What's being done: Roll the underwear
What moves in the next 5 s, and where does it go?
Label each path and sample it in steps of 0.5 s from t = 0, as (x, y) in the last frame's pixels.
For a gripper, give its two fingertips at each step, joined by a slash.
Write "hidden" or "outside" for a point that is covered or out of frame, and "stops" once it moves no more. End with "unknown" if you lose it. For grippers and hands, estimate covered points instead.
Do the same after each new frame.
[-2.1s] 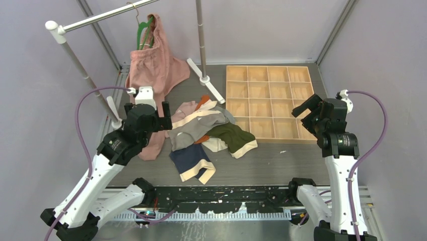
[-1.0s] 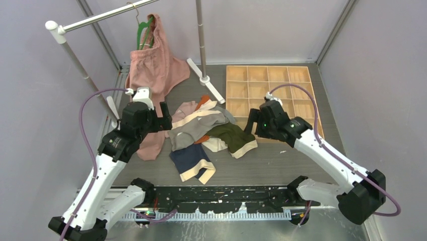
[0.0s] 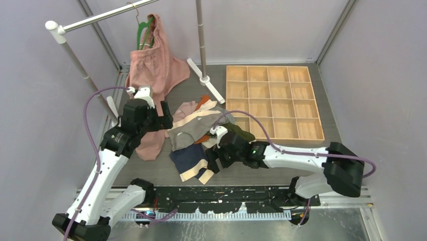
navy underwear with cream waistband: (192, 162) (193, 162) (216, 145) (248, 126) (268, 131) (265, 131) (262, 132) (260, 135) (259, 138) (240, 147) (213, 153)
olive green underwear: (233, 138) (233, 138) (233, 138) (233, 138) (233, 138) (234, 138) (228, 136) (214, 130) (201, 125) (193, 121) (193, 121)
grey underwear: (197, 127) (197, 127) (197, 127) (198, 128) (198, 128) (198, 129) (193, 129) (182, 127) (170, 125) (163, 124) (163, 124)
orange underwear: (206, 120) (206, 120) (206, 120) (206, 120) (206, 120) (206, 121) (202, 120) (191, 117) (179, 114) (172, 112) (172, 112)
robot's left gripper: (151, 120)/(172, 118) (151, 120)/(172, 118) (153, 120)/(174, 118) (187, 123)/(208, 127) (209, 118)/(228, 124) (219, 128)/(228, 132) (219, 127)/(219, 127) (185, 121)/(186, 121) (168, 115)/(182, 113) (169, 113)/(187, 110) (162, 126)/(180, 121)
robot's right gripper: (208, 166)/(221, 157) (202, 170)/(210, 160) (209, 148)/(209, 147) (269, 105)/(270, 105) (281, 113)/(282, 113) (275, 119)/(275, 119) (273, 121)/(273, 121) (271, 122)/(272, 122) (268, 124)/(269, 124) (241, 129)/(241, 129) (215, 137)/(216, 137)

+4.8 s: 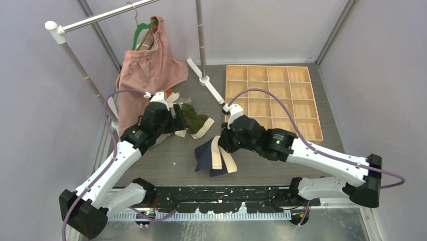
navy underwear with cream waistband: (215, 157) (210, 149) (216, 143) (235, 134) (233, 141) (230, 148) (230, 149) (231, 149) (223, 148) (212, 148) (206, 148)
wooden compartment tray: (271, 103) (271, 103) (277, 102) (292, 99) stops
robot's left gripper: (168, 124)/(185, 121) (160, 127)/(178, 123) (163, 129)/(180, 126) (169, 129)/(186, 126) (192, 136)/(210, 142) (208, 141)/(224, 153) (216, 142)/(222, 148) (216, 140)/(216, 140) (202, 129)/(203, 129) (193, 130)/(193, 130) (190, 128)/(190, 128)
robot's right gripper: (218, 142)/(219, 142) (220, 135)/(221, 135) (231, 129)/(231, 129) (252, 123)/(253, 123) (236, 133)/(237, 133) (232, 140)/(233, 140) (232, 140)/(233, 140) (236, 142)/(237, 142) (235, 145)/(247, 145) (228, 152)/(239, 149) (220, 162)/(231, 154)

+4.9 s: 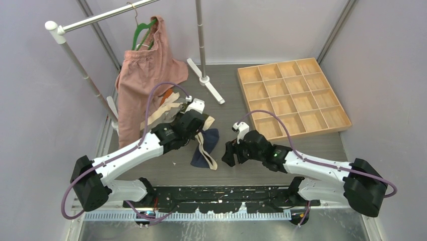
navy underwear with cream waistband: (206, 148) (206, 148) (206, 148) (206, 148) (209, 143) (213, 140) (213, 140) (212, 144) (208, 154) (218, 151) (221, 151)
robot's left gripper: (189, 128)/(190, 128) (189, 127)/(190, 128) (189, 127)/(190, 128) (189, 128)/(190, 128) (190, 128)/(191, 128) (192, 128)/(192, 128) (188, 127)/(189, 128) (187, 130)/(188, 130) (185, 136)/(186, 136) (198, 136)/(199, 136) (201, 133)/(202, 133)
robot's right gripper: (222, 159)/(233, 152) (211, 167)/(222, 157) (208, 164)/(215, 158) (212, 159)/(212, 159) (215, 151)/(216, 150) (224, 143)/(224, 143) (232, 143)/(233, 143) (233, 146)/(233, 146) (234, 149)/(234, 149) (241, 150)/(241, 150) (243, 148)/(244, 148)

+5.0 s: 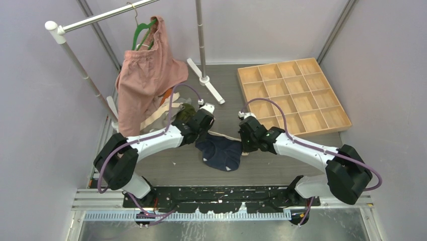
olive green underwear: (193, 121) (193, 121) (193, 121) (194, 121) (195, 108) stops
robot's left gripper: (201, 133)/(202, 133) (194, 128)/(203, 131) (183, 128)/(198, 130) (185, 130)/(196, 130) (191, 112)/(196, 111) (190, 115)/(199, 114) (206, 146)/(209, 147) (208, 154)/(208, 155) (202, 157)/(203, 157) stops
robot's right gripper: (243, 148)/(244, 148) (242, 147)/(248, 146) (244, 140)/(256, 139) (234, 149)/(243, 147) (235, 148)/(243, 147) (234, 147)/(244, 145) (225, 146)/(232, 145) (221, 150)/(228, 149) (211, 150)/(220, 145) (199, 147)/(210, 139) (197, 140)/(208, 132)

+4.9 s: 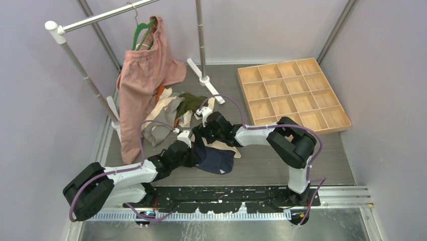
robot's right gripper: (196, 141)/(208, 133) (215, 120)/(229, 116) (224, 112)/(236, 110) (200, 141)/(203, 140) (209, 128)/(211, 128) (224, 117)/(226, 117) (218, 125)/(230, 122) (227, 157)/(241, 151) (230, 154)/(240, 148) (232, 145)/(236, 144) (239, 139)/(246, 138)

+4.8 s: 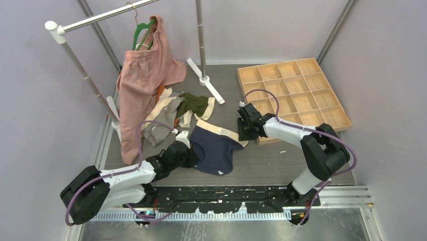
robot's left gripper: (198, 159)/(198, 159) (193, 156)/(194, 156) (191, 150)/(191, 150) (196, 151)/(196, 151) (193, 145)/(194, 145) (185, 132)/(185, 132) (206, 152)/(207, 152) (200, 152)/(201, 152) (200, 149)/(201, 149) (202, 149)/(202, 149) (198, 150)/(198, 150)
robot's right gripper: (239, 140)/(245, 139) (241, 129)/(248, 128) (234, 141)/(237, 140) (239, 143)/(242, 142) (245, 151)/(248, 151) (238, 154)/(242, 153) (231, 149)/(234, 149) (237, 150)/(239, 150) (236, 150)/(242, 149) (230, 134)/(234, 134) (228, 122)/(229, 122)

